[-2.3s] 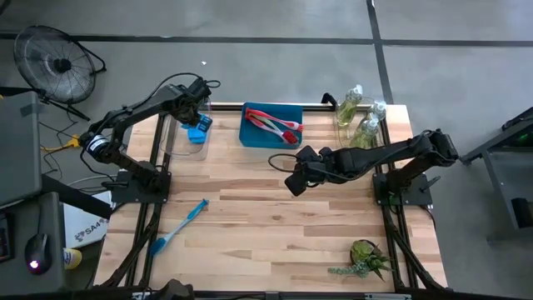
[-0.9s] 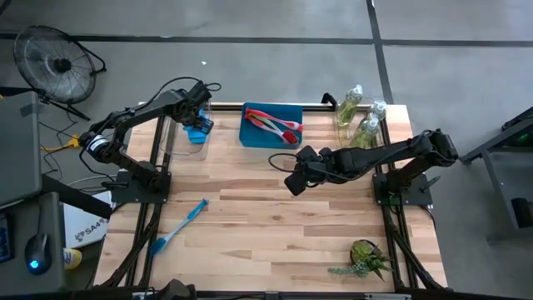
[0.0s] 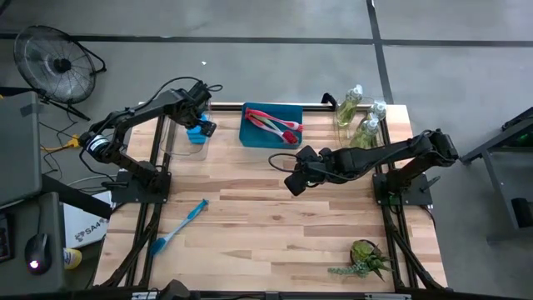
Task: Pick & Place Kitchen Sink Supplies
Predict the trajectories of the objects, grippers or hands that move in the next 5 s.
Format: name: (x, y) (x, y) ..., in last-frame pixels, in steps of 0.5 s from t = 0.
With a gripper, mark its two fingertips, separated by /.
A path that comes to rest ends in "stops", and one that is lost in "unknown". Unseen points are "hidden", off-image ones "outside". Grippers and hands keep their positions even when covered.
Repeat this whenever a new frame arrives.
robot's left gripper: (192, 125)/(205, 132) (195, 115)/(208, 123) (201, 113)/(213, 123) (207, 121)/(218, 134) (214, 132)/(222, 147) (213, 154)/(215, 172) (199, 179)/(202, 198) (183, 206)/(189, 223) (174, 220)/(181, 236) (169, 225)/(178, 239) (168, 233)/(174, 242)
robot's right gripper: (294, 174)/(302, 167) (294, 175)/(302, 169) (295, 177)/(302, 170) (295, 179)/(302, 172) (296, 187)/(302, 179) (297, 193)/(303, 184) (298, 196)/(303, 187) (298, 197)/(303, 187) (306, 200)/(312, 191) (307, 206)/(313, 196) (308, 209)/(314, 200)

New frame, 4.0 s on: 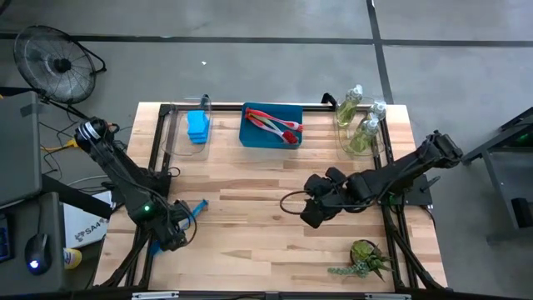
blue dish brush: (178, 228) (179, 229) (179, 230) (180, 231) (197, 227) (242, 205) (280, 189) (275, 192) (276, 193) (276, 194) (281, 191)
robot's left gripper: (174, 220)/(181, 236) (169, 225)/(178, 239) (168, 233)/(174, 242) (173, 236)/(175, 239) (191, 232)/(192, 234) (236, 212)/(238, 215) (276, 195)/(276, 199) (279, 197)/(279, 201) (279, 198)/(279, 202) (279, 198)/(279, 203) (279, 194)/(278, 206)
robot's right gripper: (306, 200)/(312, 191) (307, 206)/(313, 196) (308, 209)/(314, 200) (307, 211)/(313, 202) (306, 210)/(312, 201) (297, 210)/(302, 200) (286, 209)/(291, 198) (276, 206)/(280, 193) (274, 203)/(278, 189) (276, 197)/(277, 193) (281, 192)/(282, 189)

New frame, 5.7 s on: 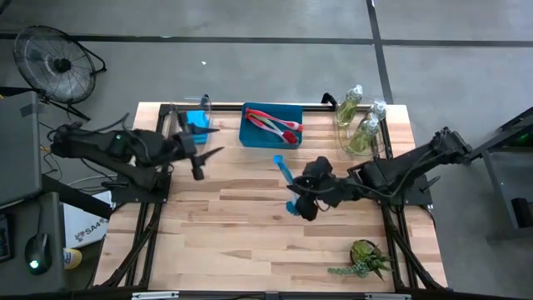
blue dish brush: (288, 186) (282, 156) (277, 126) (269, 111) (266, 108) (266, 110) (267, 113) (269, 116) (272, 121) stops
robot's left gripper: (221, 131)/(226, 147) (214, 133)/(216, 147) (198, 122)/(202, 134) (202, 119)/(204, 132) (201, 125)/(201, 138) (202, 129)/(201, 143) (202, 132)/(200, 145) (202, 134)/(200, 147) stops
robot's right gripper: (289, 186)/(290, 184) (278, 157)/(280, 156) (276, 126)/(277, 125) (269, 108)/(271, 106) (261, 107)/(262, 105) (265, 108)/(266, 107) (261, 115)/(262, 114) (265, 113)/(266, 113) (268, 117)/(270, 117) stops

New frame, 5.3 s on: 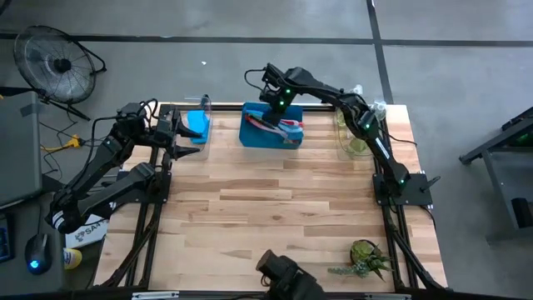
robot's left gripper: (202, 137)/(200, 149) (202, 136)/(200, 148) (202, 136)/(200, 148) (202, 135)/(201, 147) (202, 130)/(201, 142) (194, 141)/(194, 145) (195, 149)/(195, 149) (208, 153)/(208, 153) stops
robot's right gripper: (270, 122)/(271, 121) (267, 130)/(268, 129) (269, 125)/(271, 123) (266, 126)/(271, 121) (265, 112)/(269, 107) (260, 130)/(260, 130) (252, 157)/(252, 157) (284, 158)/(284, 158) (314, 161)/(314, 161) (326, 166)/(326, 166) (330, 175)/(330, 175)

